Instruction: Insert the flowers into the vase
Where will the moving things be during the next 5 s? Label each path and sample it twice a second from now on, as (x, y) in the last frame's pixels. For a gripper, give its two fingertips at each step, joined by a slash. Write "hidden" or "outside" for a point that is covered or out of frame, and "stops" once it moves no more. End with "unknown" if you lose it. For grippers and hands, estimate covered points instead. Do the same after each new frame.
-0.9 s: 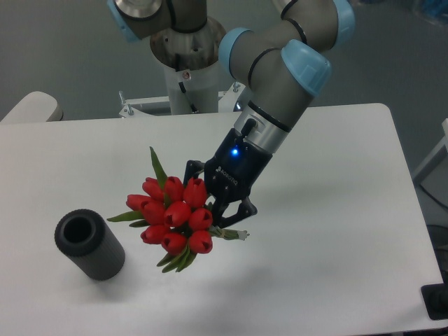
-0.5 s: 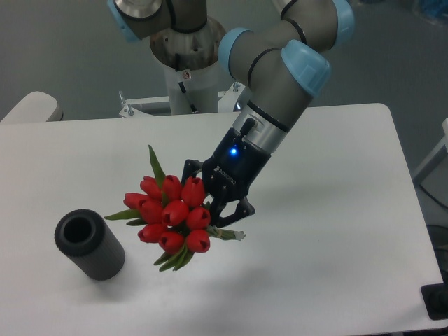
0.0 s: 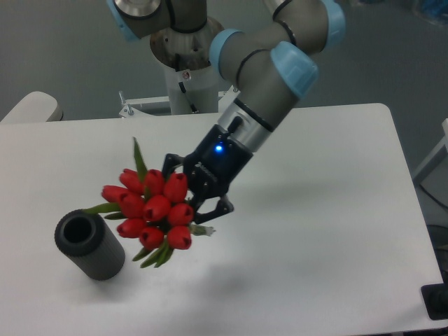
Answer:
red tulip bouquet: (155, 209) (109, 203) (69, 186) (31, 162) (21, 157) (20, 163) (22, 166) (29, 174) (35, 184) (43, 197) (50, 207)
gripper: (173, 232)/(160, 219) (130, 228)/(116, 214) (85, 215)/(72, 199) (37, 195)/(27, 176) (20, 193)/(12, 173) (19, 199)/(12, 179) (21, 200)/(15, 181) (31, 206)/(25, 188) (39, 211)/(32, 193) (46, 220)/(39, 203) (52, 229)/(46, 211)

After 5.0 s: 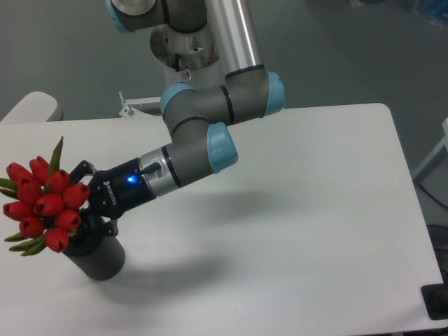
red tulip bouquet: (50, 207) (57, 213) (57, 217) (57, 222) (57, 226) (55, 226) stops
gripper: (52, 229)/(46, 211) (63, 233)/(57, 215) (73, 238)/(62, 208) (82, 244)/(67, 200) (92, 244)/(76, 200) (124, 245)/(104, 205) (167, 232)/(142, 196) (252, 230)/(217, 203) (315, 241)/(276, 216) (307, 265)/(276, 228) (295, 278)/(266, 238)

